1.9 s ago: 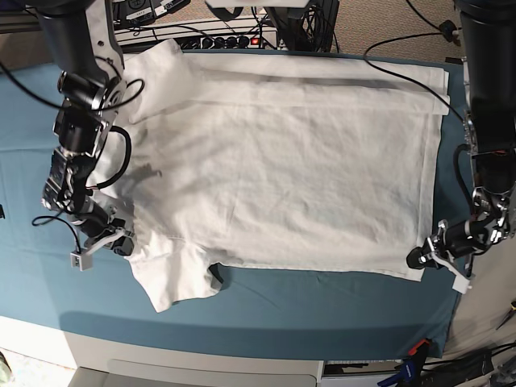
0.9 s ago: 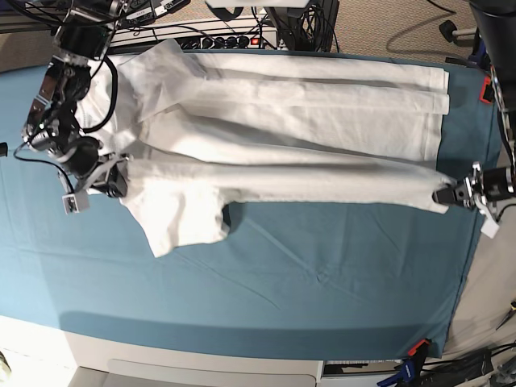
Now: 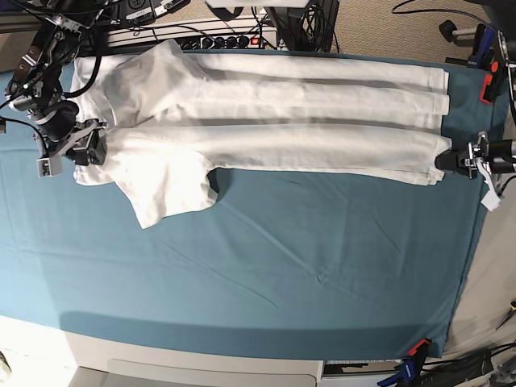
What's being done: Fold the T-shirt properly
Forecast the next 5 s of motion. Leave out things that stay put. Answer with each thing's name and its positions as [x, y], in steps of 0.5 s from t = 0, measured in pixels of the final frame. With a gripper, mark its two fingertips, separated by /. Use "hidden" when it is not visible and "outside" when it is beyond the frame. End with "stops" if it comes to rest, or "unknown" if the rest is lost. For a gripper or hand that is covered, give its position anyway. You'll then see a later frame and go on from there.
white T-shirt: [252, 122] [252, 122] [253, 121] [254, 119] [256, 116] [257, 114] [257, 114] [257, 114] [257, 114] [257, 114] [237, 113]
robot's left gripper: [447, 170]/[440, 172] [481, 216]/[474, 218] [479, 216]/[473, 218] [479, 216]/[473, 219] [479, 216]/[473, 219] [479, 216]/[473, 219] [494, 189]/[487, 192] [476, 137]/[468, 138] [447, 138]/[440, 139] [424, 134]/[423, 134] [365, 137]/[363, 135]
robot's right gripper: [106, 156]/[93, 157] [92, 221]/[77, 219] [160, 220]/[147, 216] [172, 211]/[170, 211] [258, 117]/[255, 119] [258, 78]/[246, 88] [186, 125]/[166, 133] [150, 130]/[130, 134] [150, 131]/[130, 135] [137, 131]/[116, 134] [95, 125]/[77, 124]

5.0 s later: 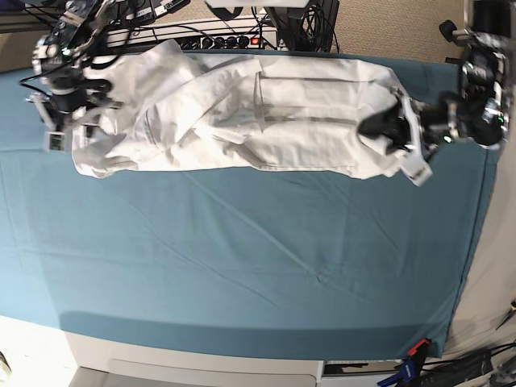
white T-shirt: [237, 113] [221, 113] [205, 112] [199, 112] stops
robot's left gripper: [365, 137]/[363, 135] [291, 125]/[289, 123] [248, 120]/[246, 117] [246, 130]/[244, 127] [240, 128]/[239, 125] [237, 130]/[235, 127] [236, 132]/[233, 128] [201, 125]/[192, 105] [258, 176]/[258, 176] [307, 117]/[307, 117] [251, 84]/[251, 83]
robot's right gripper: [95, 125]/[77, 124] [58, 119]/[42, 114] [61, 122]/[45, 117] stops

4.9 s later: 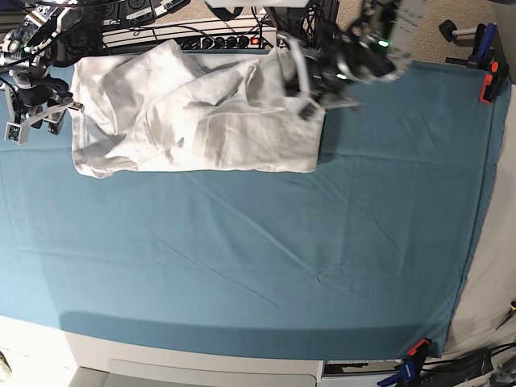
white T-shirt: [197, 111] [197, 111] [197, 110] [198, 110] [198, 110] [198, 110] [202, 110] [210, 110] [222, 109] [241, 108] [258, 109]
robot's left gripper: [278, 93]/[277, 92] [196, 70]/[196, 69] [215, 70]/[214, 69] [216, 70]/[215, 70] [215, 70]/[215, 70] [215, 70]/[215, 70] [216, 70]/[215, 70] [216, 73]/[216, 72] [236, 94]/[236, 94] [286, 122]/[286, 121] [310, 135]/[310, 135]
robot's right gripper: [63, 123]/[47, 119] [62, 119]/[45, 115] [41, 134]/[30, 128] [70, 123]/[65, 116] [86, 123]/[81, 117] [94, 123]/[89, 117] [123, 131]/[113, 134] [138, 132]/[138, 132] [181, 142]/[181, 143] [244, 130]/[243, 130] [302, 121]/[301, 122]

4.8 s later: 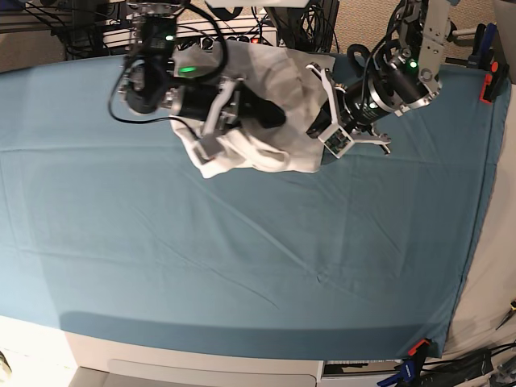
white T-shirt: [253, 107] [264, 111] [270, 113] [273, 111] [273, 110] [272, 110] [268, 109] stops
robot's left gripper: [311, 136]/[311, 135] [312, 135]/[311, 135] [316, 131]/[315, 131] [358, 163]/[358, 162] [393, 174]/[387, 171] [395, 177]/[381, 167] [395, 174]/[380, 165] [380, 159]/[367, 149] [308, 109]/[307, 108] [244, 76]/[244, 75] [249, 83]/[248, 82]
robot's right gripper: [283, 111]/[282, 112] [306, 130]/[305, 131] [345, 123]/[338, 131] [349, 111]/[343, 120] [348, 120]/[338, 135] [348, 110]/[334, 133] [323, 120]/[305, 142] [301, 136]/[278, 161] [215, 153]/[189, 165] [210, 169]/[209, 169] [214, 163]/[214, 163]

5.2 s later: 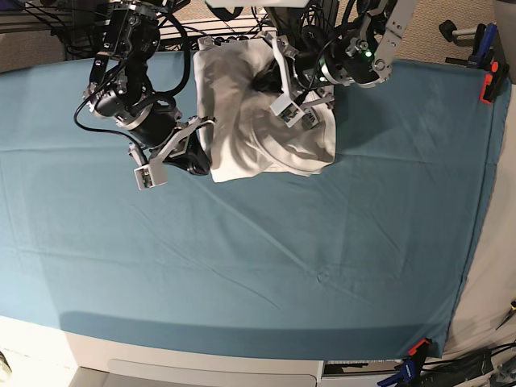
white T-shirt: [264, 108] [266, 107] [267, 106] [269, 107] [272, 110] [281, 111] stops
robot's left gripper: [259, 88]/[258, 88] [289, 85]/[288, 84] [289, 85]/[288, 84] [292, 87]/[291, 86] [304, 94]/[304, 93] [329, 113]/[313, 99] [359, 114]/[358, 113] [371, 83]/[371, 83] [360, 77]/[360, 76] [352, 81]/[352, 81] [353, 93]/[352, 92]
robot's right gripper: [210, 162]/[210, 162] [211, 160]/[210, 160] [226, 175]/[226, 175] [244, 152]/[244, 152] [234, 154]/[234, 154] [223, 172]/[212, 177] [188, 188]/[187, 188] [211, 206]/[210, 206] [231, 200]/[230, 200] [230, 189]/[230, 190] [239, 172]/[238, 173]

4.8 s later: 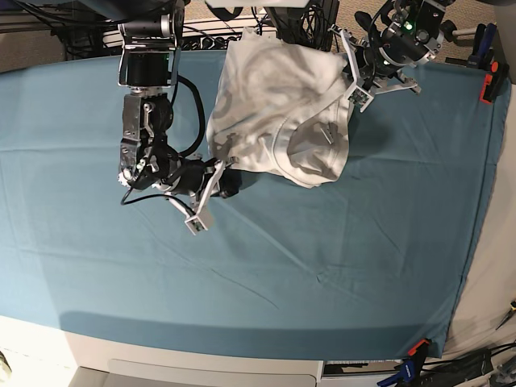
white T-shirt: [281, 111] [280, 115] [287, 105] [291, 101] [293, 100] [292, 100] [289, 102] [288, 109] [287, 116] stops
robot's left gripper: [353, 81]/[352, 81] [347, 111]/[347, 111] [348, 140]/[348, 140] [361, 171]/[361, 171] [417, 127]/[417, 127] [375, 94]/[375, 94] [335, 94]/[335, 93] [326, 125]/[326, 125] [327, 154]/[326, 154] [338, 176]/[338, 176] [382, 210]/[382, 210]
robot's right gripper: [235, 179]/[234, 179] [243, 157]/[242, 157] [236, 124]/[235, 124] [240, 112]/[239, 113] [239, 114]/[238, 115] [239, 115]/[238, 115] [238, 115]/[237, 115] [234, 106]/[234, 106] [236, 93]/[236, 94] [225, 105]/[225, 106] [181, 148]/[180, 148]

